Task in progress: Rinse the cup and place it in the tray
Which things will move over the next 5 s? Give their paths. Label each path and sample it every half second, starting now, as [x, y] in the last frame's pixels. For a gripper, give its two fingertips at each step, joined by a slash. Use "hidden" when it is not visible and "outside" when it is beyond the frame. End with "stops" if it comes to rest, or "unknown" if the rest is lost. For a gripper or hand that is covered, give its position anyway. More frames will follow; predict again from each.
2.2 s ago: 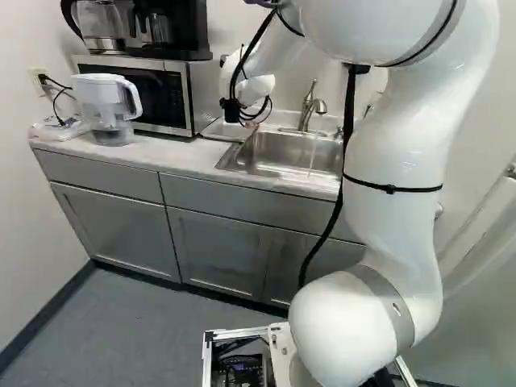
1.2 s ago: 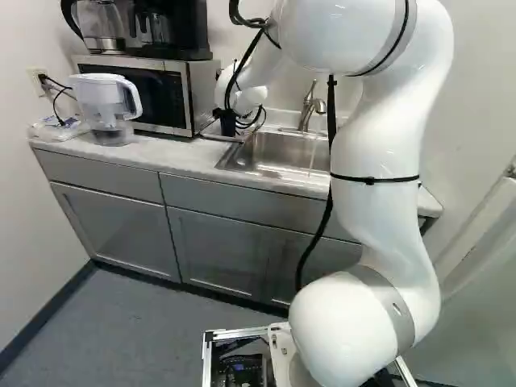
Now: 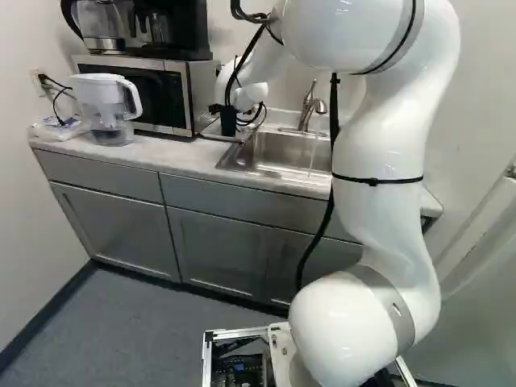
black robot gripper: [212, 110]/[243, 116] [212, 102]/[244, 108] [212, 93]/[245, 100] [215, 85]/[250, 92] [225, 78]/[261, 85] [237, 75]/[275, 83] [249, 76]/[289, 84] [261, 75]/[300, 83] [272, 73]/[311, 80] [278, 66]/[315, 73] [281, 65]/[316, 72]

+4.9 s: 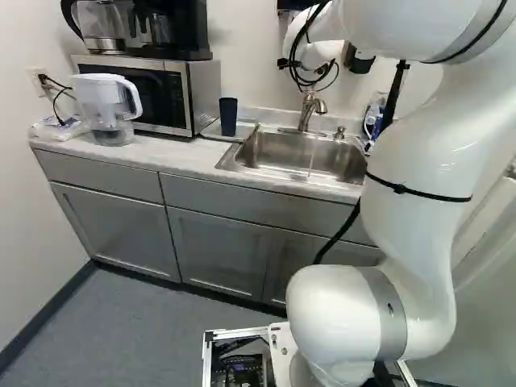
black robot gripper: [281, 65]/[316, 73] [282, 65]/[316, 72] [281, 67]/[315, 74] [281, 71]/[314, 78] [281, 73]/[314, 81] [281, 75]/[314, 83] [280, 79]/[314, 86] [279, 83]/[313, 90] [279, 87]/[313, 93] stops

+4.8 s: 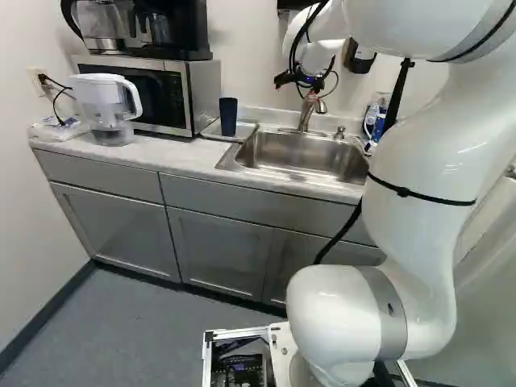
black robot gripper: [277, 88]/[312, 96] [275, 90]/[312, 98] [274, 91]/[313, 101] [275, 95]/[316, 106] [277, 101]/[320, 110] [285, 107]/[328, 115] [292, 114]/[335, 120] stops

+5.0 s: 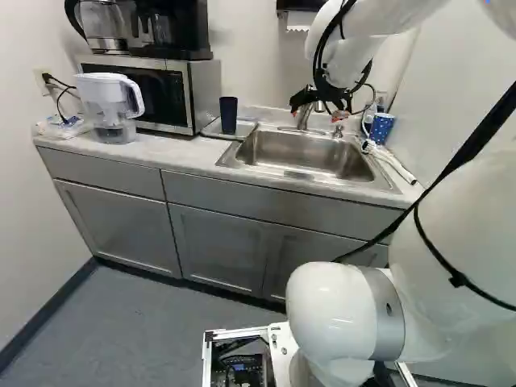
dark blue cup: [228, 114] [228, 111] [228, 107] [227, 106] stops
metal faucet handle: [307, 92] [303, 91] [298, 90] [293, 90] [290, 89] [288, 87] stops
black robot gripper: [293, 116]/[335, 121] [293, 116]/[335, 121] [293, 116]/[335, 121] [293, 116]/[335, 121] [293, 116]/[335, 121] [293, 116]/[335, 121] [293, 116]/[335, 121] [293, 116]/[335, 121] [292, 119]/[334, 124] [288, 125]/[329, 131] [283, 134]/[324, 140]

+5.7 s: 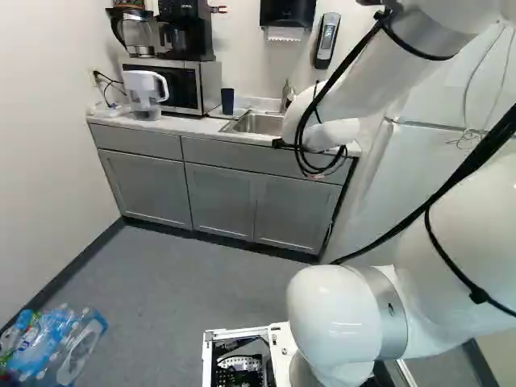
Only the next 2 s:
black robot gripper: [275, 147]/[315, 152] [269, 160]/[309, 166] [265, 171]/[305, 177] [262, 178]/[303, 184] [261, 181]/[302, 187]

